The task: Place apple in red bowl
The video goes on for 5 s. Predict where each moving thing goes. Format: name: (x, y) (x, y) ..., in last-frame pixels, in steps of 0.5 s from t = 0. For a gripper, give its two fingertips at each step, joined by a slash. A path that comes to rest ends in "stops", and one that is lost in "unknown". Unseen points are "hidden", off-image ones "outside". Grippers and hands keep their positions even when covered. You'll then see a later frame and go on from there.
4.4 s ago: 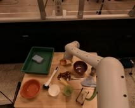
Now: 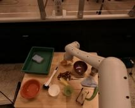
red-yellow apple: (64, 63) (64, 63) (64, 62) (64, 62) (63, 62) (63, 62) (63, 62) (62, 62) (62, 62) stops
robot's right gripper: (72, 63)/(60, 63) (70, 63)/(59, 62) (69, 63)/(57, 61) (68, 63)/(57, 60) (67, 64)/(60, 61) (64, 62)/(63, 62) (64, 62)/(63, 62) (65, 61)/(64, 61) (65, 61)/(64, 60) (64, 62)/(63, 61) (62, 62)/(61, 62)

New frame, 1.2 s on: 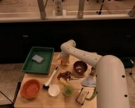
red-yellow apple: (64, 62) (64, 62) (63, 62) (63, 62) (62, 62) (62, 62) (62, 62) (61, 62) (61, 63) (60, 63) (58, 65)
robot's right gripper: (68, 63)/(56, 61) (69, 64)/(58, 60) (65, 63)/(61, 62) (63, 62)/(63, 62) (64, 61)/(63, 61) (65, 61)/(64, 60) (65, 61)/(64, 61) (63, 62)/(63, 62) (61, 62)/(61, 62) (58, 63)/(57, 63) (55, 65)/(54, 65)

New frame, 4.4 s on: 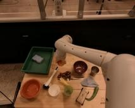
red-yellow apple: (61, 63) (58, 65) (56, 66) (53, 68) (51, 70) (49, 72) (46, 74) (44, 76) (41, 78) (39, 80) (37, 82)
robot's right gripper: (59, 63)/(58, 63) (55, 65)/(54, 65) (52, 66)/(51, 66) (49, 68)/(48, 68) (46, 70)/(45, 70) (43, 71)/(42, 72) (40, 73)/(39, 74) (37, 77)/(36, 77) (35, 80)/(34, 80) (34, 82)/(33, 82) (34, 83)/(33, 83)

